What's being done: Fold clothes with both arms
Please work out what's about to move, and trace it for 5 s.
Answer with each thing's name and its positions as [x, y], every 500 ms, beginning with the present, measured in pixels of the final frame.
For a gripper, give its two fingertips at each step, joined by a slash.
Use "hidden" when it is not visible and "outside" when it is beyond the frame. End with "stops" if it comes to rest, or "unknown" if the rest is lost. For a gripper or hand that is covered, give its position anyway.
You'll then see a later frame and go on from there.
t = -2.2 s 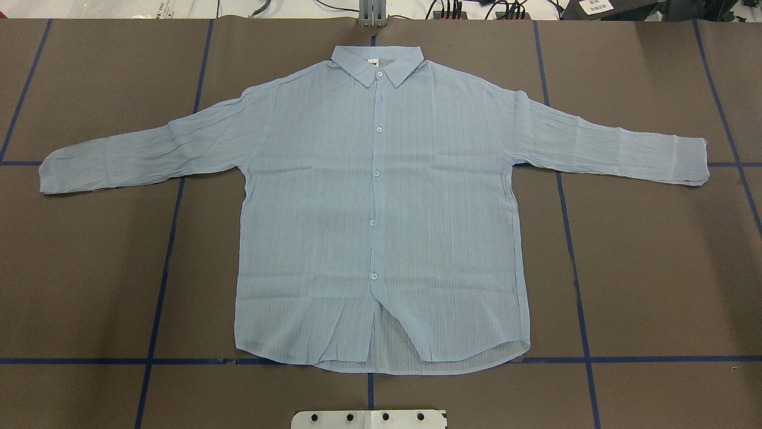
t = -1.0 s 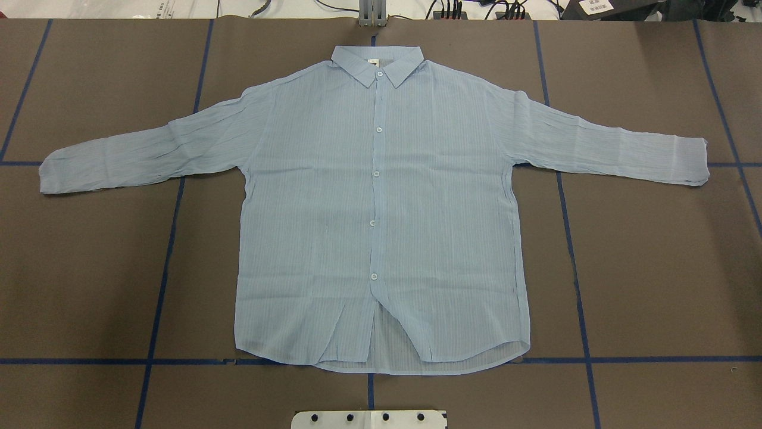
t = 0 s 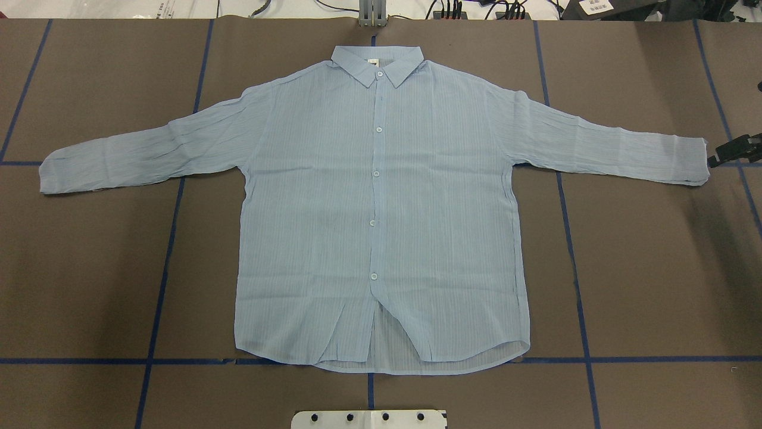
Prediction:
light blue button-up shirt: [379, 205] [379, 205] [379, 205] [379, 205] [379, 205] [376, 204] [370, 204] [359, 206] [352, 209] stops
robot's right gripper: [714, 163]/[751, 158] [691, 168]/[727, 163] [692, 176]/[716, 173] [694, 175]/[712, 172] [698, 167]/[704, 166] [685, 142]/[686, 142] [605, 96]/[605, 96] [470, 61]/[471, 61] [382, 81]/[383, 81] [333, 109]/[334, 109] [297, 139]/[313, 137]

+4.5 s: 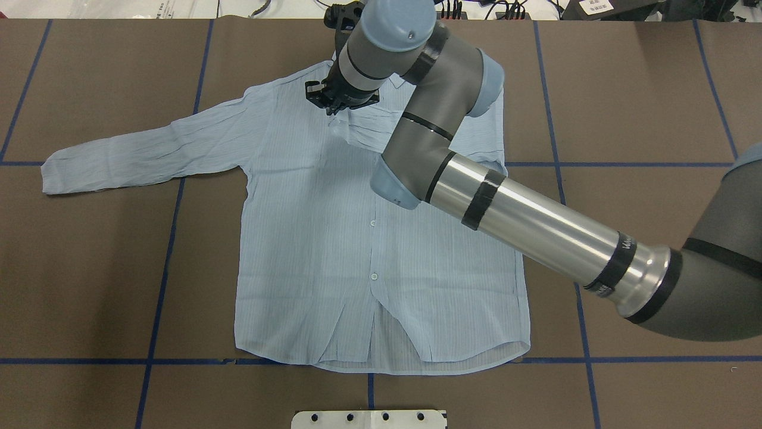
robot's left gripper: outside outside outside outside outside [6, 159]/[45, 162] [28, 161]/[62, 165] [33, 165]/[58, 168] [38, 166]/[55, 168] [47, 165]/[53, 166] [59, 154]/[60, 154]
robot's right gripper: [330, 112]/[332, 112] [292, 141]/[310, 139] [265, 144]/[310, 138] [329, 140]/[375, 136] [423, 131]/[470, 126] [467, 130]/[515, 122] [472, 134]/[520, 126] [472, 134]/[520, 127] [473, 134]/[521, 127] [474, 134]/[522, 127] [492, 130]/[540, 122]

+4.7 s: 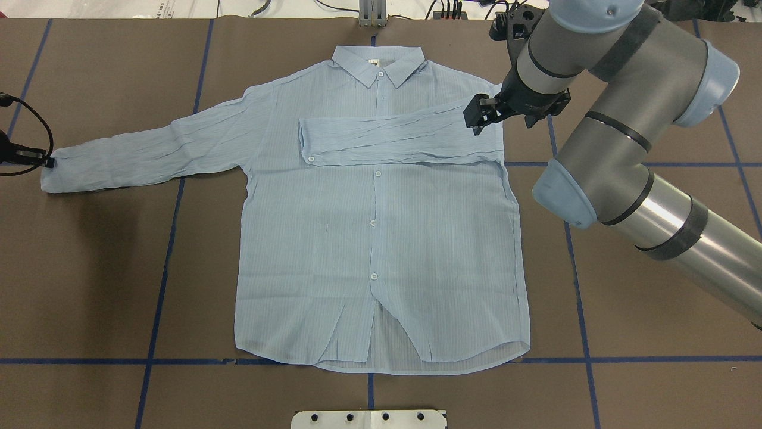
light blue button-up shirt: [351, 209] [357, 210] [364, 210] [371, 212] [378, 215] stops
robot's left gripper: [52, 164]/[52, 164] [70, 140]/[71, 140] [128, 75]/[129, 75] [229, 44]/[230, 44] [311, 24]/[312, 24] [358, 44]/[358, 44] [411, 88]/[411, 88] [431, 118]/[431, 118] [442, 129]/[443, 128] [432, 133]/[461, 119] [345, 131]/[385, 117]
robot's right gripper: [477, 131]/[525, 124] [508, 132]/[556, 124] [571, 152]/[618, 141] [604, 162]/[652, 152] [612, 164]/[660, 155] [615, 165]/[663, 157] [615, 165]/[663, 157] [613, 164]/[661, 156] [609, 160]/[656, 151] [601, 156]/[648, 148] [565, 168]/[613, 163]

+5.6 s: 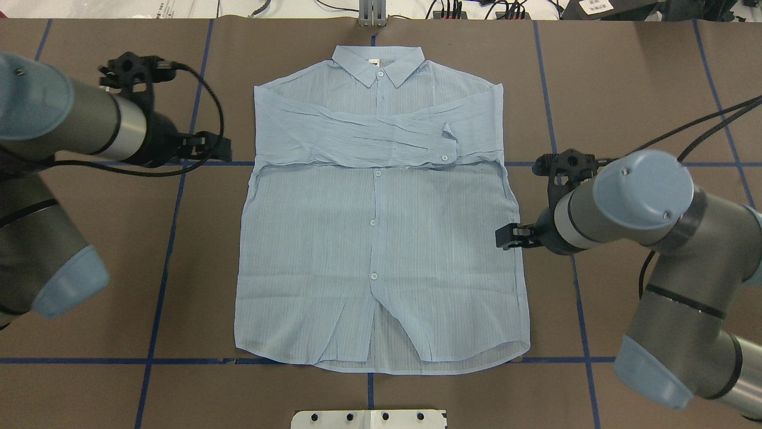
robot's left gripper: [190, 155]/[236, 153] [140, 177]/[189, 180] [143, 178]/[192, 182] [144, 178]/[192, 182] [145, 177]/[194, 181] [149, 175]/[197, 179] [151, 174]/[200, 177] [152, 174]/[200, 177] [155, 177]/[202, 179] [204, 258]/[251, 252] [238, 329]/[277, 322]
robot's right gripper: [508, 242]/[557, 242] [509, 303]/[556, 303] [506, 333]/[550, 333] [505, 348]/[542, 348] [510, 350]/[536, 350] [514, 343]/[538, 343] [517, 341]/[538, 342] [525, 341]/[527, 341] [525, 334]/[525, 334] [522, 322]/[522, 322] [522, 312]/[522, 312]

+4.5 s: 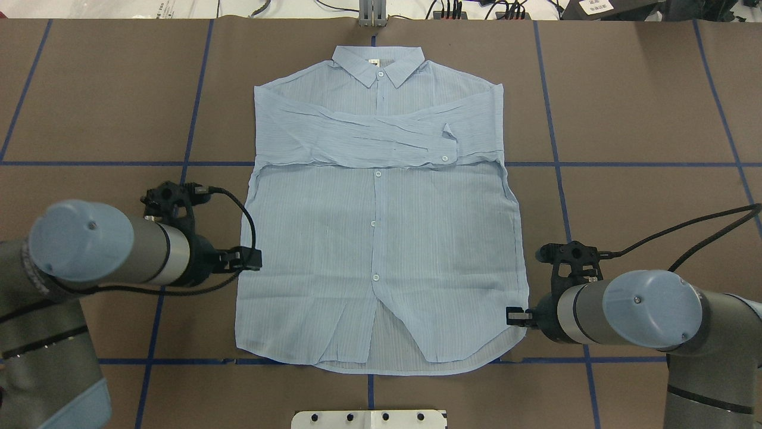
light blue button-up shirt: [381, 216] [381, 216] [381, 215] [381, 215] [381, 214] [381, 214] [380, 212] [380, 204] [380, 194] [380, 184] [379, 166]
robot's left gripper: [209, 267]/[255, 261] [239, 331]/[277, 325] [236, 335]/[270, 329] [231, 336]/[263, 330] [234, 338]/[261, 334] [248, 336]/[252, 335] [245, 327]/[246, 327] [236, 311]/[237, 311] [237, 308]/[237, 308] [234, 266]/[235, 266] [222, 187]/[223, 187]
robot's right gripper: [522, 321]/[522, 321] [522, 312]/[522, 312] [522, 311]/[522, 311] [523, 309]/[523, 309] [524, 307]/[524, 307] [525, 306]/[525, 306] [528, 299]/[528, 299] [537, 285]/[537, 285] [544, 272]/[544, 272] [542, 244]/[542, 244] [531, 175]/[531, 175]

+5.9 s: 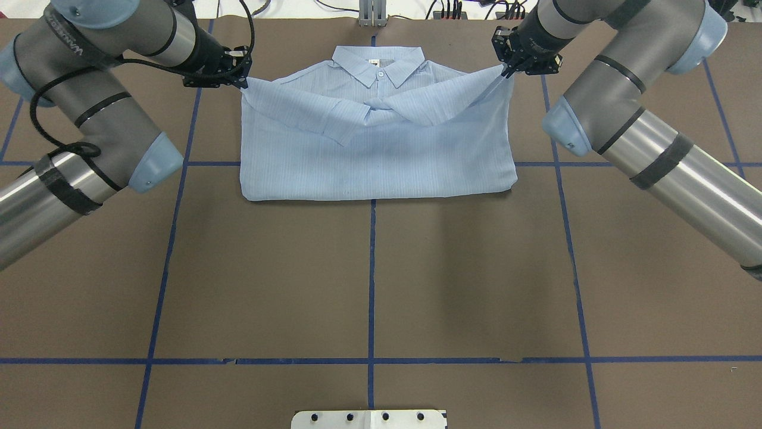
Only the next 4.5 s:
robot's left gripper: [243, 86]/[244, 86] [253, 80]/[253, 80] [259, 79]/[260, 79] [245, 73]/[248, 72] [184, 66]/[220, 53] [178, 64]/[217, 49] stops
robot's right gripper: [505, 75]/[505, 75] [508, 75]/[508, 75] [505, 77]/[505, 77] [501, 78]/[504, 79] [496, 95]/[528, 103] [492, 150]/[531, 157] [488, 181]/[524, 185] [501, 174]/[522, 177] [499, 179]/[518, 182] [507, 180]/[507, 180]

